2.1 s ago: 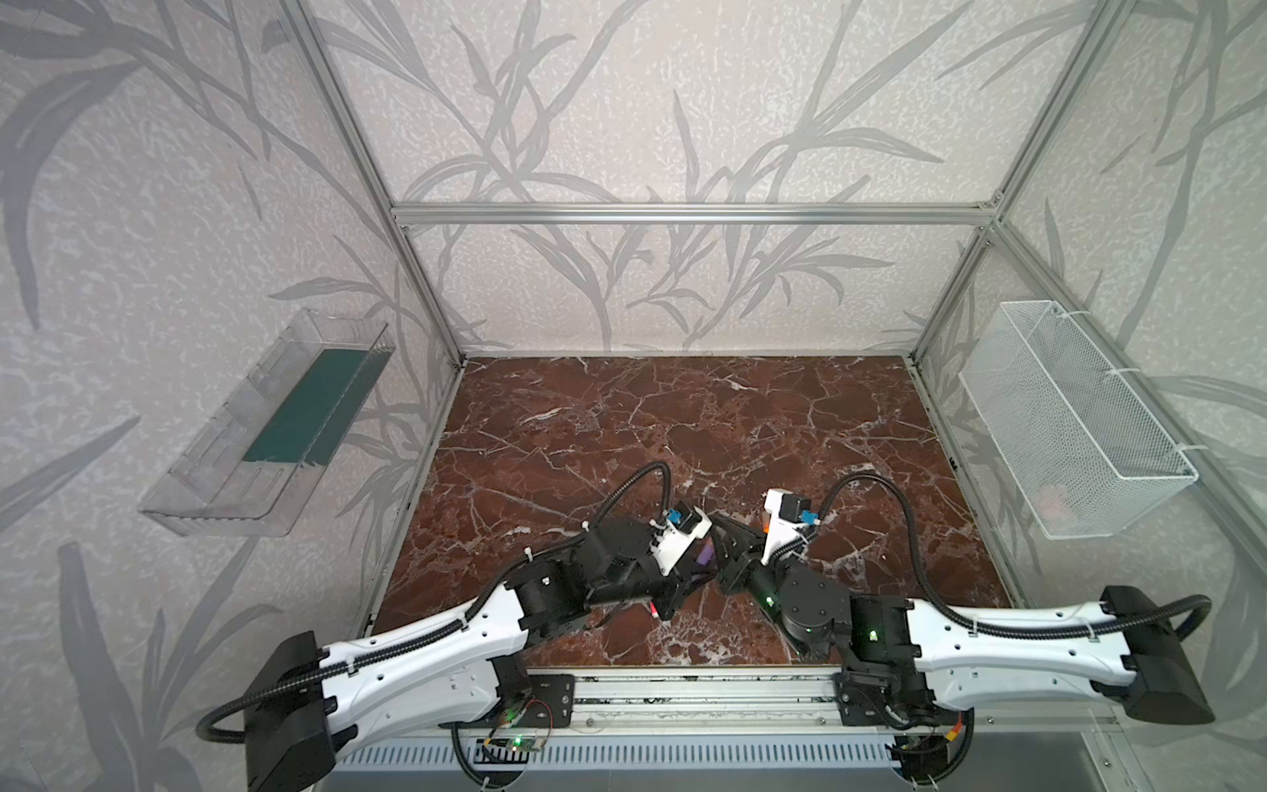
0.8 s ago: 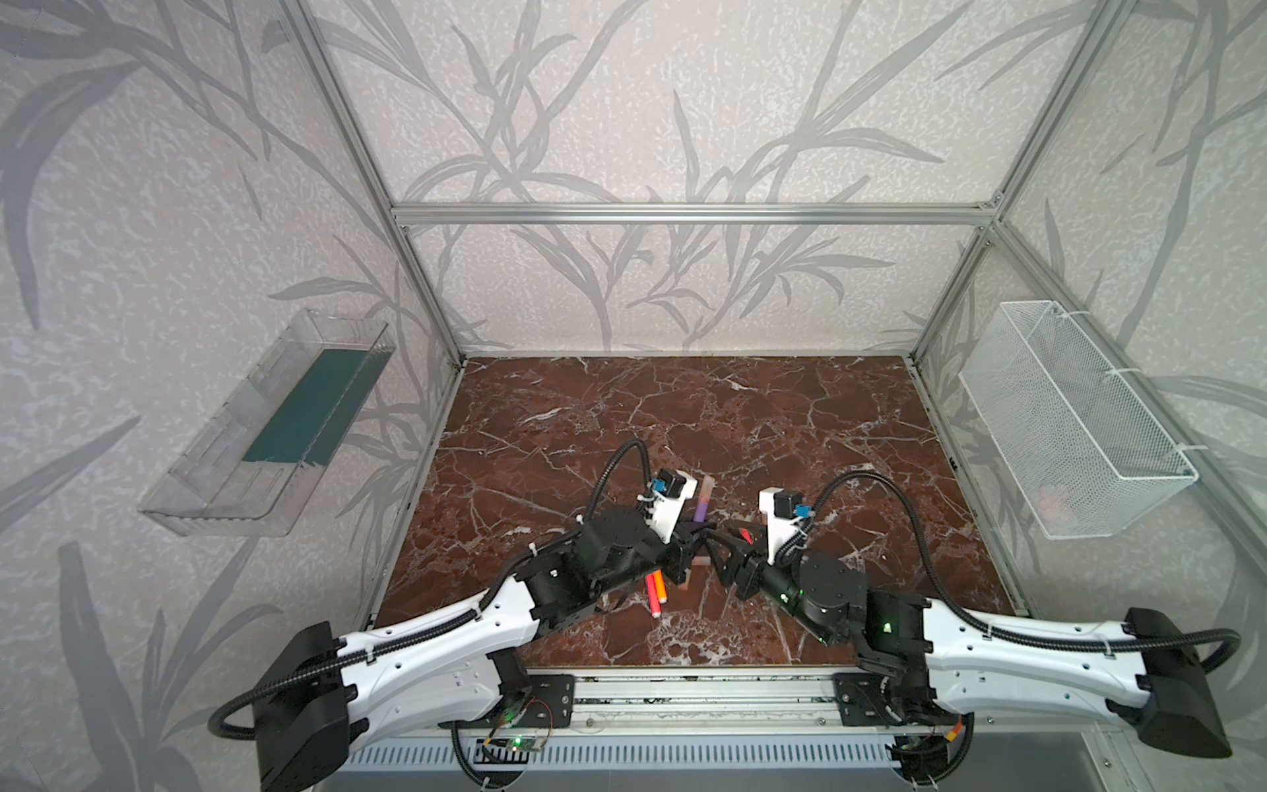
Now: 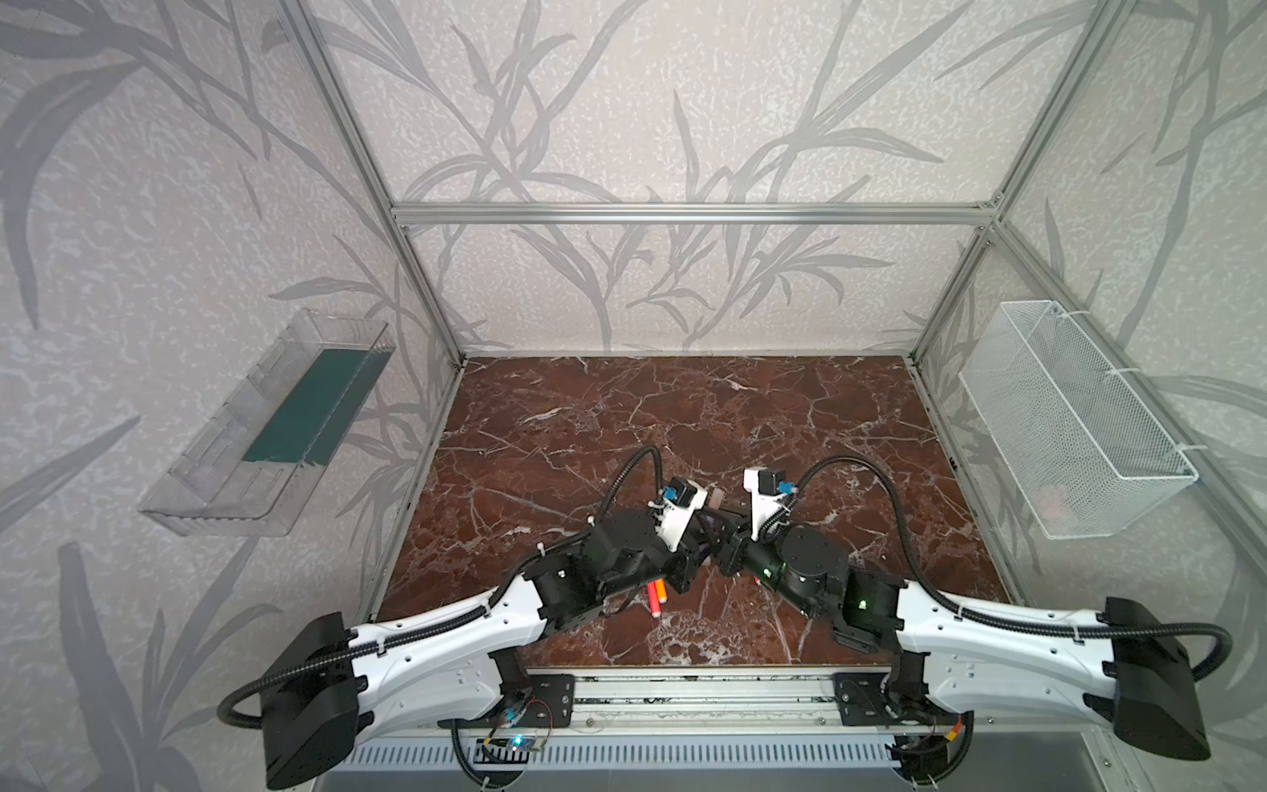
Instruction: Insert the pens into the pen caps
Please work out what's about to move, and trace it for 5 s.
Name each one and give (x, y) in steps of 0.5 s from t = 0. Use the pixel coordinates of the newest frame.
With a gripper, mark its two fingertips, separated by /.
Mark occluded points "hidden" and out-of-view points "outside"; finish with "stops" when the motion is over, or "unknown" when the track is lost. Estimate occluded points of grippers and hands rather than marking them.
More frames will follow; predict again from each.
purple pen: hidden (725, 529) (732, 552) (741, 562) stops
translucent pen cap: (717, 497) (737, 493) hidden hidden hidden hidden hidden hidden hidden hidden (737, 535)
left gripper: (699, 533)/(713, 539) (701, 543)/(723, 552) (616, 541)/(643, 543) (606, 554)/(635, 556) (613, 565)/(642, 567) (625, 578)/(653, 580) (639, 584)/(667, 586) (640, 588)/(666, 590) (644, 586)/(660, 588) (648, 568)/(662, 570) (651, 548)/(665, 550)
right gripper: (703, 513)/(705, 527) (723, 507)/(725, 519) (723, 525)/(734, 529) (728, 536)/(741, 539) (728, 534)/(745, 536) (727, 528)/(748, 530) (733, 523)/(755, 525) (735, 525)/(757, 527) (737, 525)/(758, 527) (743, 523)/(758, 533) (750, 521)/(758, 540)

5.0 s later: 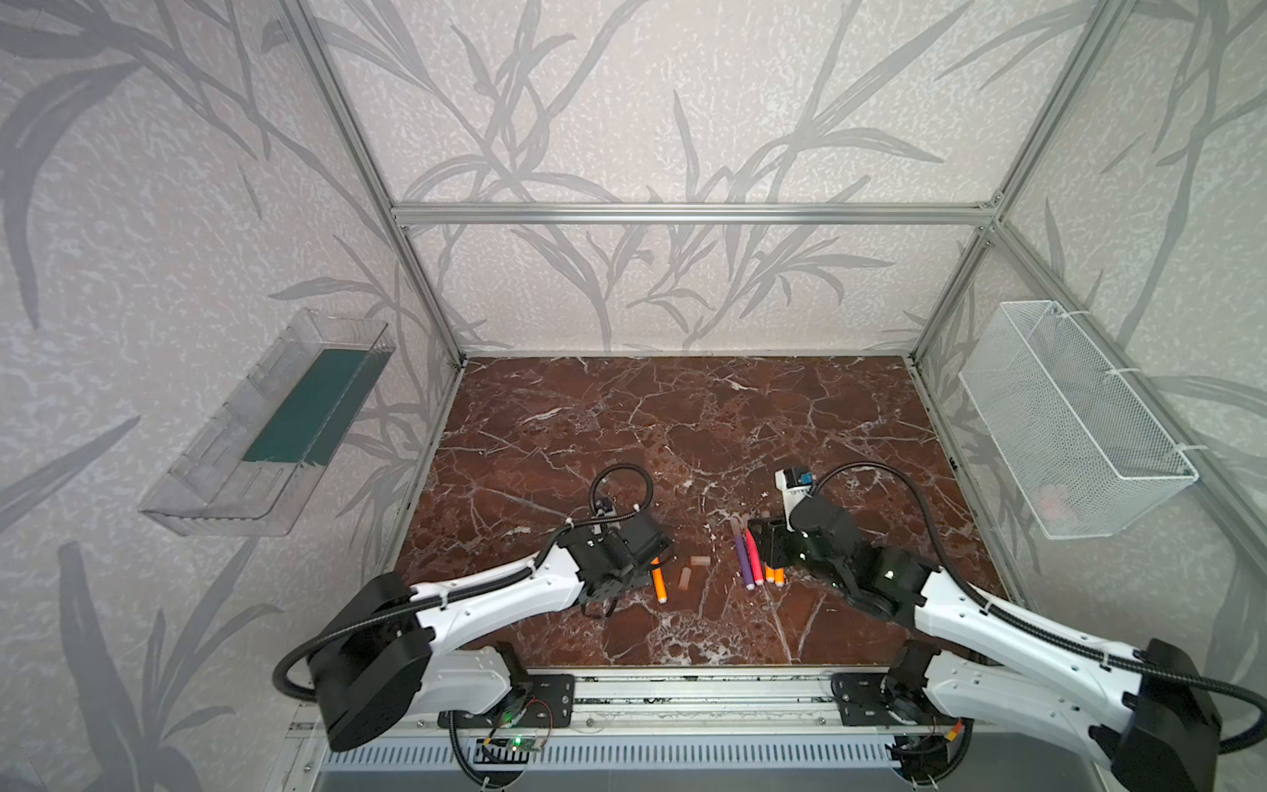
pink pen: hidden (665, 515) (711, 546) (713, 545) (713, 544) (713, 543) (691, 537) (654, 531) (602, 533) stops
left gripper: (651, 546)/(665, 548) (659, 531)/(673, 533) (701, 556)/(715, 562) (703, 556)/(717, 562) (703, 556)/(717, 562) (703, 555)/(718, 561) (682, 549)/(698, 553) (647, 543)/(662, 544) (596, 543)/(610, 543) stops
right gripper: (750, 521)/(758, 541) (731, 513)/(744, 541) (711, 515)/(723, 539) (704, 517)/(716, 537) (703, 517)/(714, 537) (703, 519)/(713, 538) (707, 520)/(715, 539) (713, 528)/(719, 546) (710, 558)/(716, 577) (689, 563)/(696, 581) (679, 556)/(687, 576)

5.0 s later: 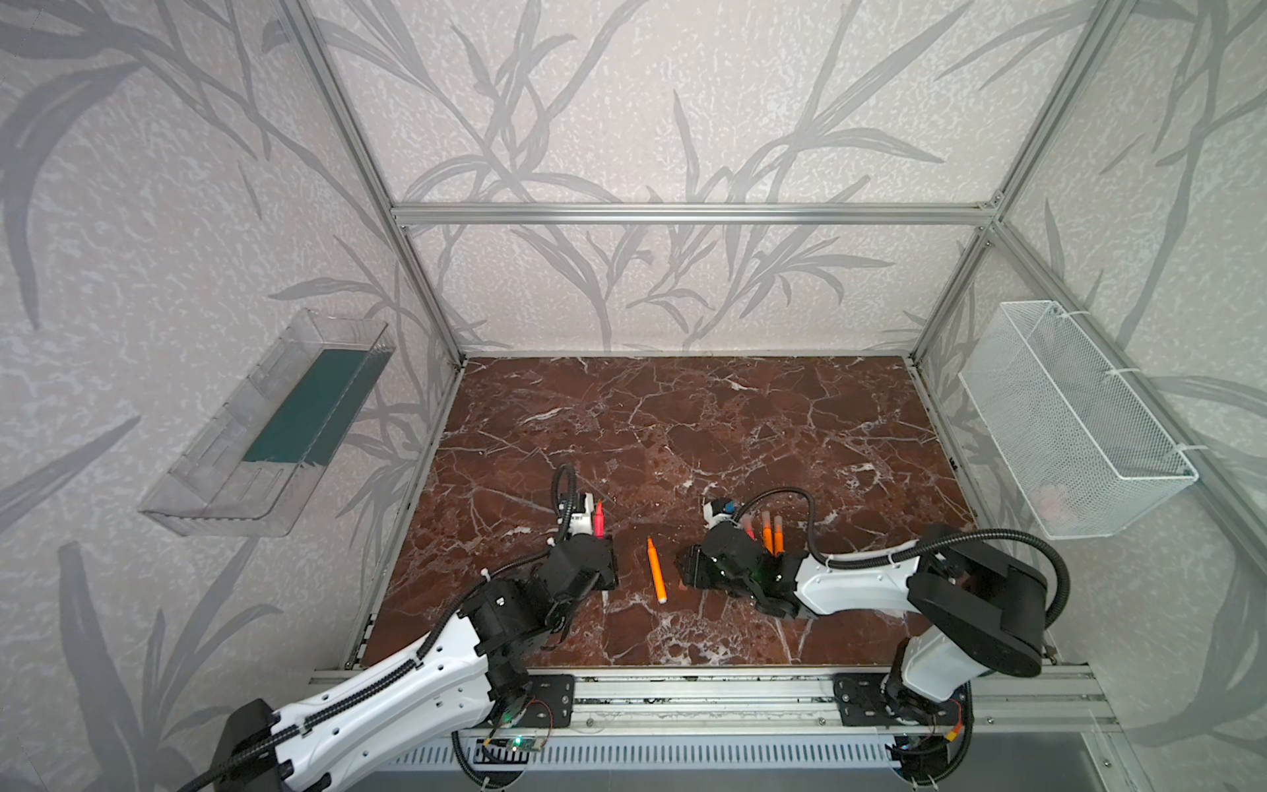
pink pen: (600, 535) (598, 535) (598, 535) (597, 535) (596, 535) (597, 535) (617, 538) (659, 547) (690, 555) (697, 550) (703, 546)
left gripper: (594, 544)/(608, 544) (592, 544)/(606, 544) (592, 544)/(606, 544) (592, 544)/(605, 544) (590, 544)/(604, 544) (591, 545)/(605, 545) (611, 547)/(626, 548) (652, 556)/(668, 559) (682, 565)/(698, 569) (689, 560)/(705, 565) (695, 556)/(711, 562)
right gripper: (679, 556)/(687, 576) (685, 548)/(693, 568) (681, 543)/(691, 560) (684, 544)/(694, 559) (689, 550)/(697, 562) (688, 549)/(696, 559) (694, 532)/(701, 542) (718, 505)/(723, 515) (732, 493)/(736, 503) (719, 492)/(723, 503) (709, 491)/(713, 503)

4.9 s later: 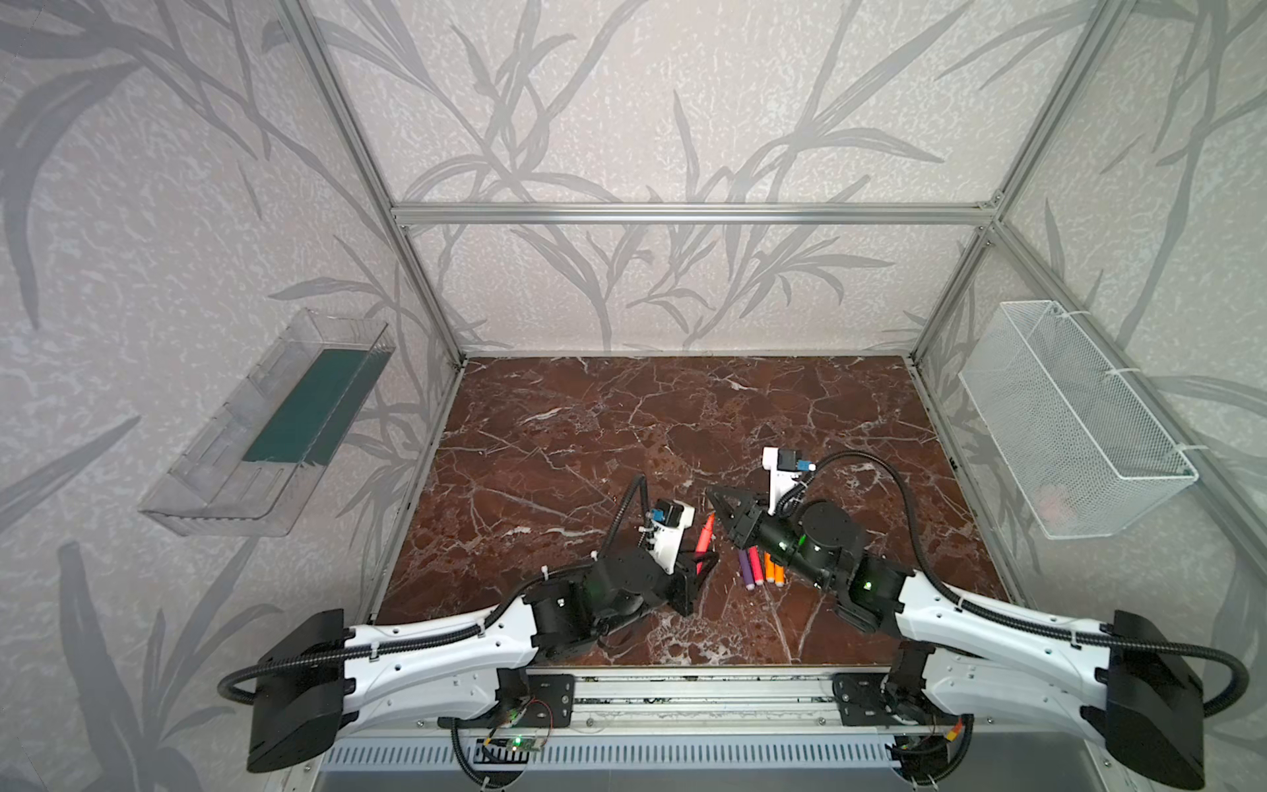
translucent pen cap: (713, 497) (712, 497) (709, 500) (699, 504) (692, 509) (690, 509) (692, 506) (694, 503) (696, 505) (699, 507) (707, 510)

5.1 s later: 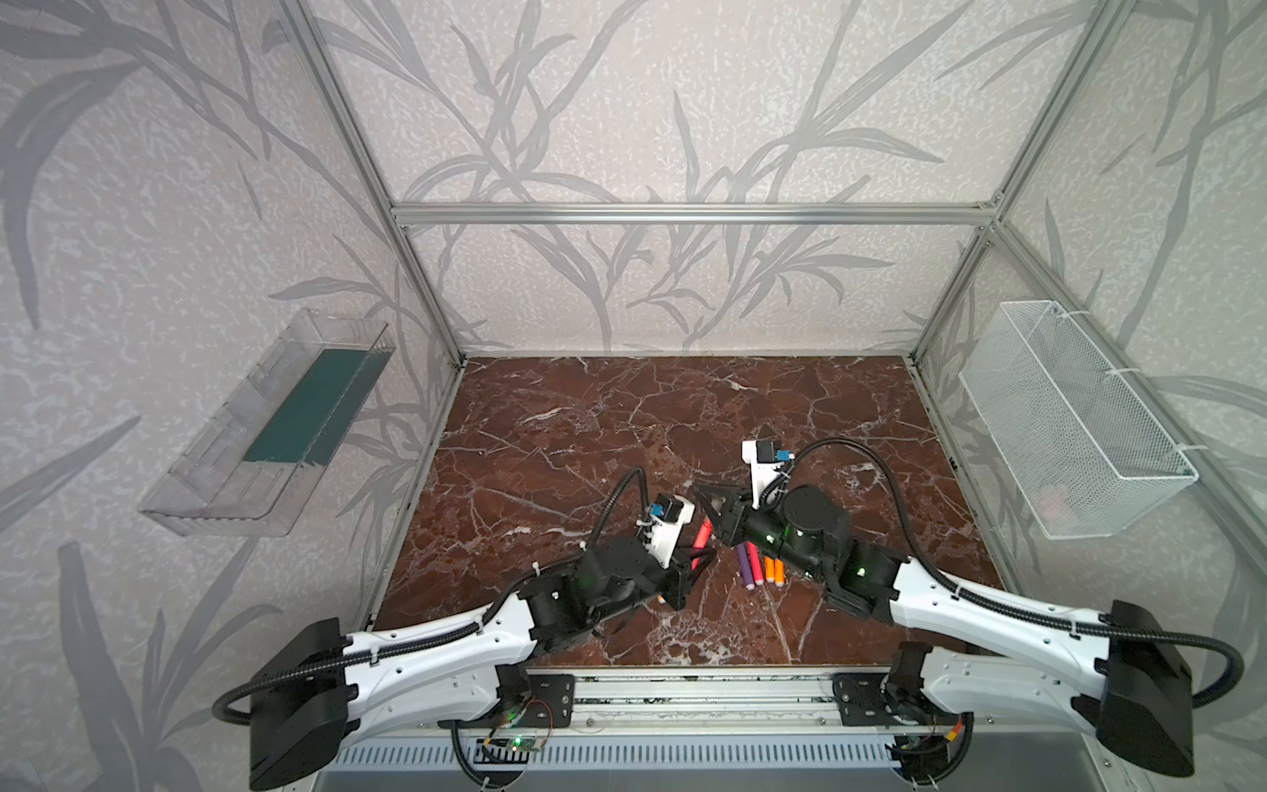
pink pen: (699, 544) (697, 546) (694, 548) (688, 553) (684, 558) (674, 554) (667, 541) (664, 524) (667, 522) (674, 529) (680, 535)
translucent pen cap: (709, 511) hidden hidden hidden hidden hidden hidden (669, 487) (673, 488) (682, 496) (690, 502)
left gripper: (689, 550)/(705, 556) (685, 554)/(701, 562) (682, 557)/(698, 565) (676, 563)/(692, 571) (672, 568)/(688, 574) (663, 564)/(679, 570) (658, 549)/(674, 554) (656, 530)/(673, 533) (659, 528)/(677, 530) (664, 537)/(681, 540) (668, 544)/(685, 549)
right gripper: (695, 491)/(703, 505) (699, 495)/(705, 509) (696, 499)/(702, 513) (692, 508)/(698, 522) (689, 514)/(695, 528) (681, 514)/(687, 531) (675, 523)/(678, 541) (672, 539)/(669, 557) (685, 538)/(685, 556) (685, 527)/(688, 544) (678, 516)/(682, 530)

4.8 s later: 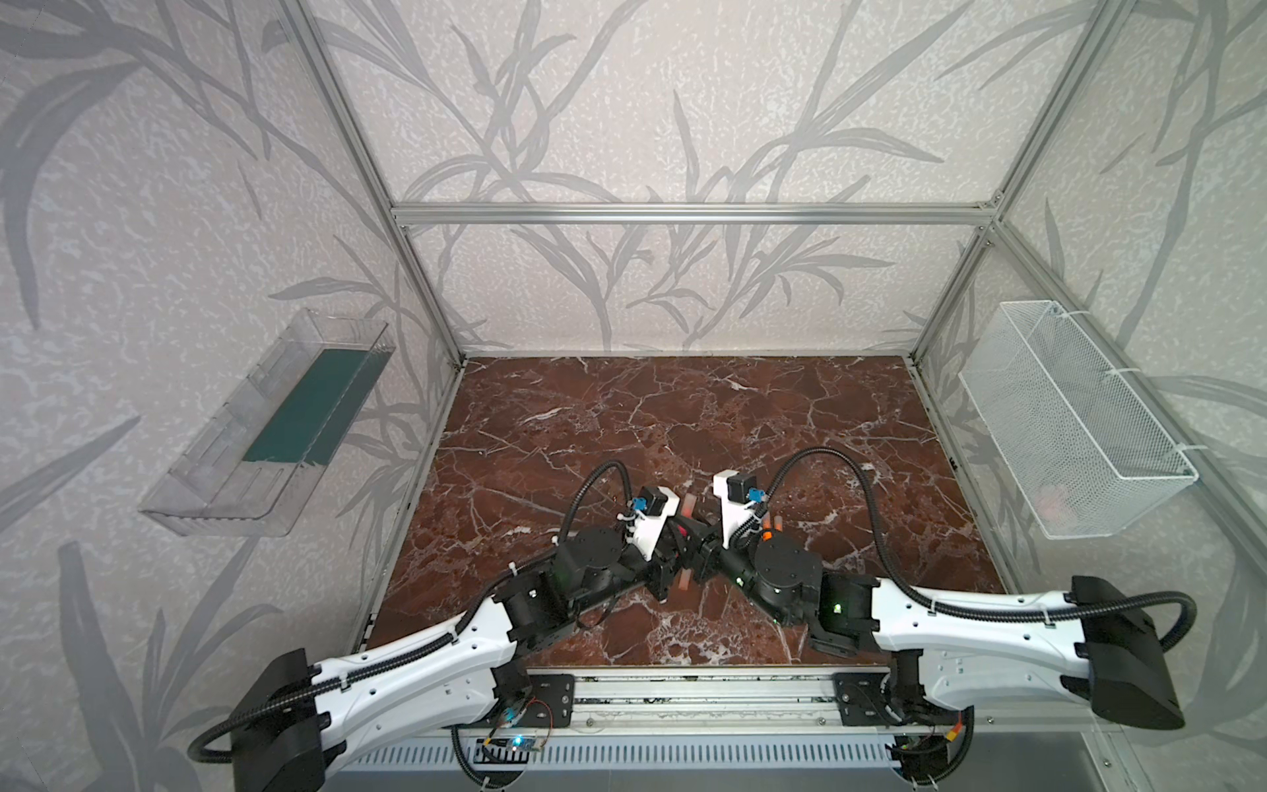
pink pen: (679, 535) (681, 537) (721, 548) (728, 569) (737, 570) stops
orange pen: hidden hidden (655, 570) (655, 570) (655, 570) (655, 570) hidden hidden hidden hidden (661, 519)
translucent pen cap: (689, 503) (693, 501) hidden hidden hidden hidden hidden hidden (729, 537) stops
left gripper: (667, 544)/(683, 548) (669, 544)/(687, 550) (604, 537)/(631, 537) (604, 556)/(631, 558) (614, 571)/(642, 573) (630, 576)/(657, 578) (641, 576)/(669, 578) (647, 575)/(673, 577) (651, 571)/(670, 573) (655, 567)/(669, 569) (654, 539)/(668, 541)
right gripper: (675, 519)/(679, 535) (683, 511)/(687, 523) (713, 521)/(725, 525) (716, 541)/(730, 543) (722, 544)/(737, 546) (721, 544)/(740, 546) (719, 531)/(742, 533) (725, 524)/(749, 526) (730, 523)/(753, 525) (735, 524)/(748, 542) (713, 523)/(727, 548)

